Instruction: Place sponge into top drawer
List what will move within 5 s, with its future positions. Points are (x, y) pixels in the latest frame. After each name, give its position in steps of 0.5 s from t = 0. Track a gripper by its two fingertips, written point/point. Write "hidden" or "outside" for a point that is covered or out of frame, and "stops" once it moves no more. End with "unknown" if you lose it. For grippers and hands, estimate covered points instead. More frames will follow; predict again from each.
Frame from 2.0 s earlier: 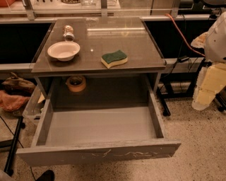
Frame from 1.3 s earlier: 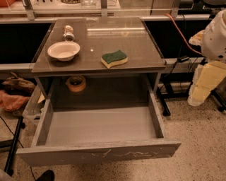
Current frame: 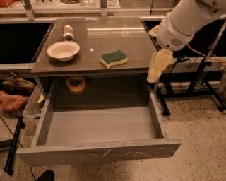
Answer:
robot gripper: (151, 81)/(149, 33) (139, 72)/(136, 27) (127, 63)/(123, 22) (120, 65)/(116, 27) (112, 70)/(107, 38) (114, 67)/(109, 34) (115, 64)/(110, 30) (114, 64)/(109, 32) (112, 68)/(107, 40) (108, 67)/(105, 49) (107, 66)/(105, 53)

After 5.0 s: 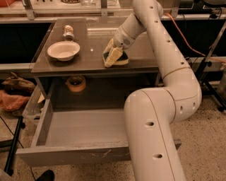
green and yellow sponge: (115, 58) (113, 52) (112, 46) (114, 48) (116, 49) (111, 54) (106, 60) (101, 85) (98, 99) (97, 108) (96, 116)
robot gripper: (107, 66)/(105, 53) (104, 58)/(102, 46) (102, 53)/(100, 39) (103, 54)/(102, 39) (103, 55)/(103, 40) (98, 59)/(99, 43) (94, 65)/(95, 49) (91, 90)/(91, 75) (89, 104)/(89, 90) (87, 112)/(88, 98) (85, 120)/(87, 107)

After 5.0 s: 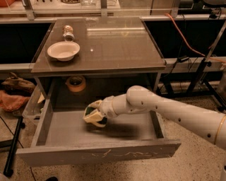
green and yellow sponge: (96, 116) (95, 121) (95, 121) (95, 121) (95, 121) (94, 124) (94, 126) stops
robot gripper: (85, 120)/(87, 107) (83, 125)/(88, 111) (83, 126)/(88, 112) (83, 126)/(88, 112) (83, 127)/(88, 111) (84, 131)/(93, 107) (84, 136)/(99, 103) (83, 143)/(100, 102) (82, 148)/(101, 104) (88, 151)/(108, 101) (104, 146)/(126, 88)

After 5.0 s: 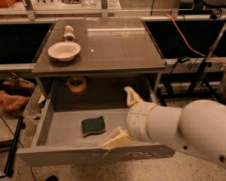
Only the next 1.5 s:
robot gripper: (104, 146)/(126, 88) (116, 145)/(145, 86) (128, 143)/(163, 84) (136, 142)/(176, 83)

